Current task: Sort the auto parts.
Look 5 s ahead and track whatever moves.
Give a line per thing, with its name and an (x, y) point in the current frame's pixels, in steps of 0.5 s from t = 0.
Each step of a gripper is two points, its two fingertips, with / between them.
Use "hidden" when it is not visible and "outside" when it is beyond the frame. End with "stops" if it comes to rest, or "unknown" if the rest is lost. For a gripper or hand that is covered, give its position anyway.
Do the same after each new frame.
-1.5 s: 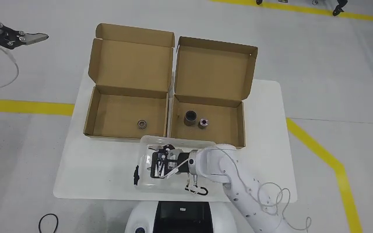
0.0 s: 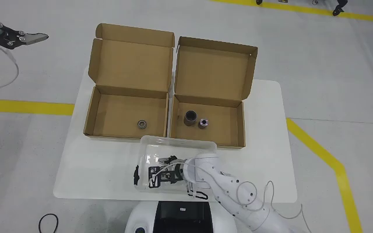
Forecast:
metal roller bearing: hidden hidden (158, 158) (149, 147) (139, 130) (132, 109) (131, 91) (135, 78) (137, 82) (139, 99) (140, 109)
robot's right gripper: (163, 180)/(162, 160) (161, 169)/(161, 164) (157, 165)/(158, 161) (147, 156)/(148, 151) (136, 136)/(137, 130) (129, 117)/(131, 109) (125, 101)/(128, 92) (130, 89)/(134, 79) (132, 88)/(136, 80) (132, 110)/(134, 104) (138, 119)/(140, 115)

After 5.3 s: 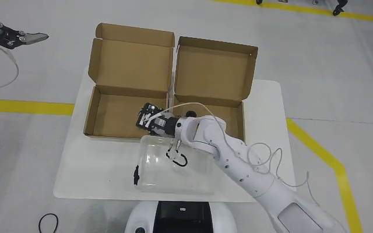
robot's right gripper: (140, 121)/(141, 116) (142, 117)/(143, 114) (144, 118)/(146, 115) (140, 122)/(150, 107) (123, 118)/(137, 94) (121, 130)/(137, 96) (149, 132)/(170, 99) (185, 138)/(215, 110) (216, 145)/(252, 125) (243, 160)/(283, 145) (248, 163)/(290, 149)

